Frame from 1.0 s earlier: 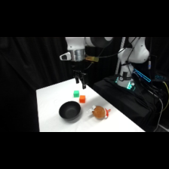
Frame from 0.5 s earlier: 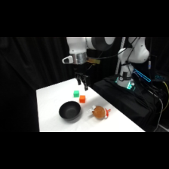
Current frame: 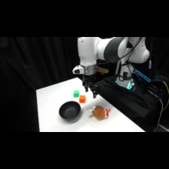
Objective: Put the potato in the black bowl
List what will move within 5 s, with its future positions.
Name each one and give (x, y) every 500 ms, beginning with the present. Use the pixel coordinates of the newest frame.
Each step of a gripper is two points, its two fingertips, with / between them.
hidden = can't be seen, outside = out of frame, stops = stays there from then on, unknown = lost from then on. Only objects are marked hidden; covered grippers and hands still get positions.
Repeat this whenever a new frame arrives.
brown plush potato with red hat: (100, 112) (100, 112) (100, 113) (100, 114) (99, 114) (97, 111) (94, 103) (85, 104) (75, 106) (71, 108) (68, 108)
robot gripper: (87, 91)/(94, 98) (91, 98)/(98, 105) (93, 104)/(100, 111) (95, 111)/(102, 118) (96, 112)/(100, 118) (94, 110)/(98, 115) (91, 103)/(95, 108) (82, 103)/(85, 108) (73, 104)/(74, 110) (69, 106)/(70, 111) (65, 102)/(66, 108)

